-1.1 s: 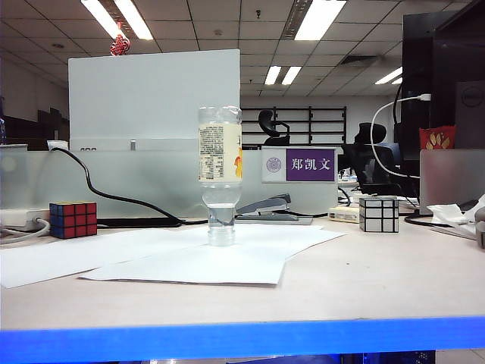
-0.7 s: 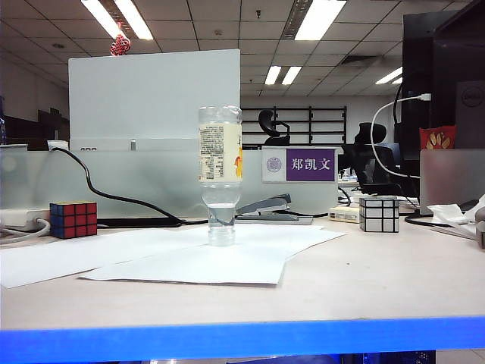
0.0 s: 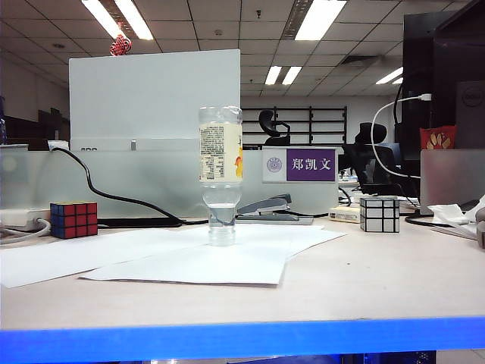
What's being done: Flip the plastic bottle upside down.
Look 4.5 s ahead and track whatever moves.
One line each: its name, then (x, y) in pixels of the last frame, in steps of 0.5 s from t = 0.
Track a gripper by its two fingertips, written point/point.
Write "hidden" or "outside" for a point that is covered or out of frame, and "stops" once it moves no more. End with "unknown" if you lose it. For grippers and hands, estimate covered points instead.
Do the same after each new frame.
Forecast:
robot's right gripper: (445, 29)/(449, 32) (473, 24)/(477, 26) outside outside outside outside outside outside stops

